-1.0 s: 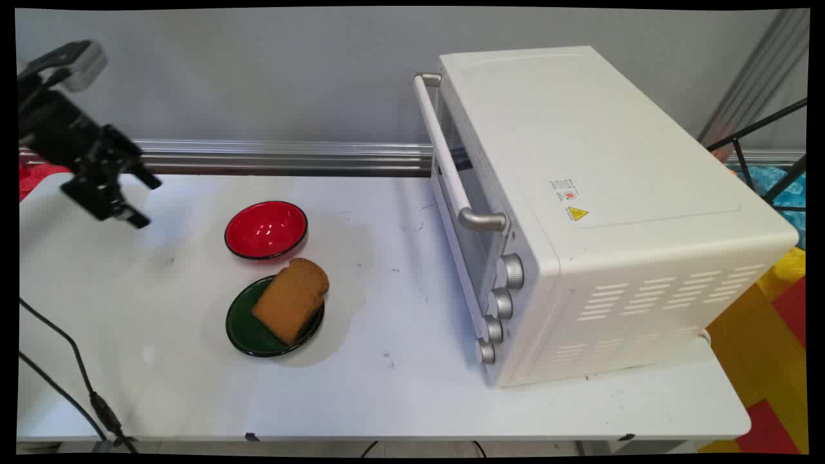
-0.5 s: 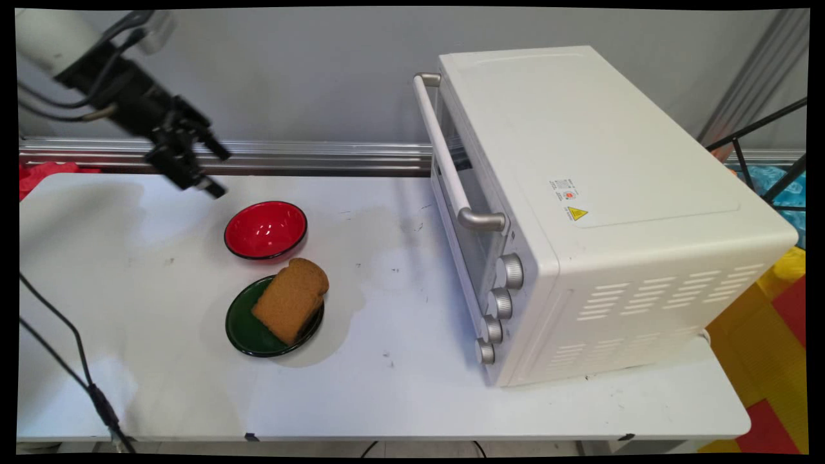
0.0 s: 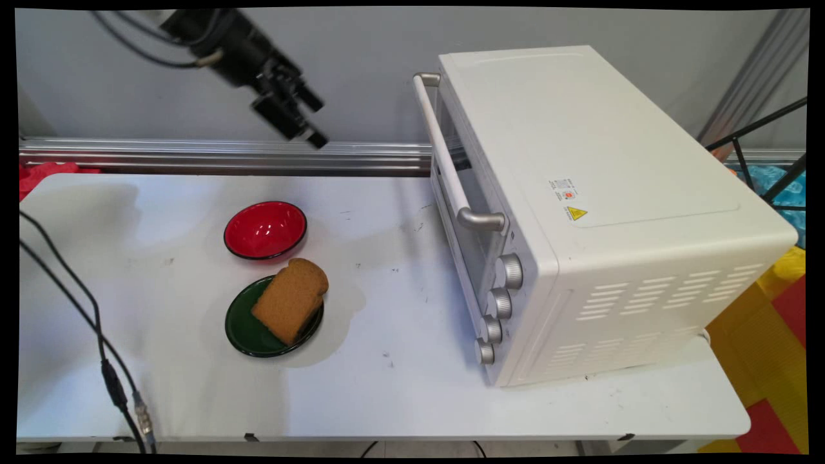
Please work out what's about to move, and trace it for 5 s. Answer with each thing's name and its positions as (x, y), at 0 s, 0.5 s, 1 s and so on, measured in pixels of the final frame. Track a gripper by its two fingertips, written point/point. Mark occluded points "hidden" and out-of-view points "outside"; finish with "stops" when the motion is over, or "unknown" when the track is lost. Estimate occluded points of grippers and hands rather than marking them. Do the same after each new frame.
oven door with handle: (462, 198) (462, 198) (462, 198) (462, 198) (462, 198) (462, 198) (462, 198) (462, 198) (460, 198) (446, 200) (434, 203)
black robot gripper: (324, 143)/(320, 107) (364, 126)/(360, 96) (404, 108)/(400, 85) (429, 101)/(424, 82) (435, 107)/(428, 89) (444, 115)/(434, 99) (451, 124)/(441, 110) (457, 131)/(446, 119) (454, 137)/(447, 128) (430, 146)/(425, 138) (409, 155)/(404, 148)

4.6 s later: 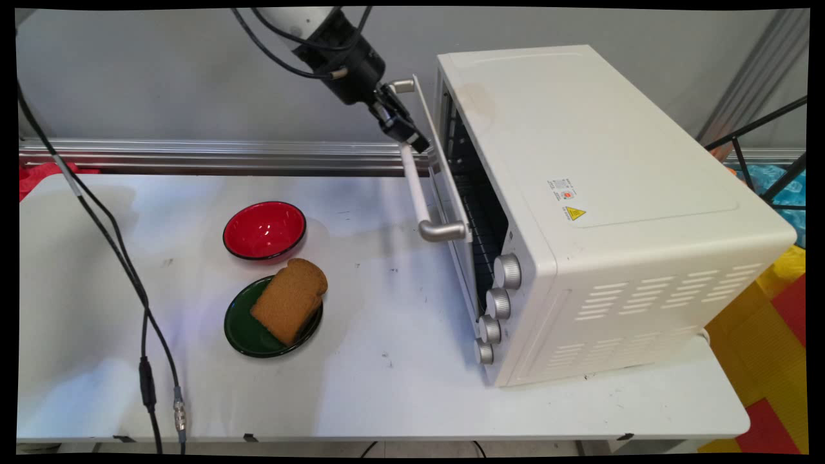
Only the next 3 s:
oven door with handle: (443, 200) (432, 204) (420, 209) (412, 213) (404, 218) (396, 223) (391, 227)
black robot gripper: (425, 148)/(420, 140) (405, 157)/(400, 150) (385, 166)/(380, 159) (374, 180)/(373, 171) (363, 193)/(366, 184) (353, 199)/(356, 190) (345, 206)/(348, 197)

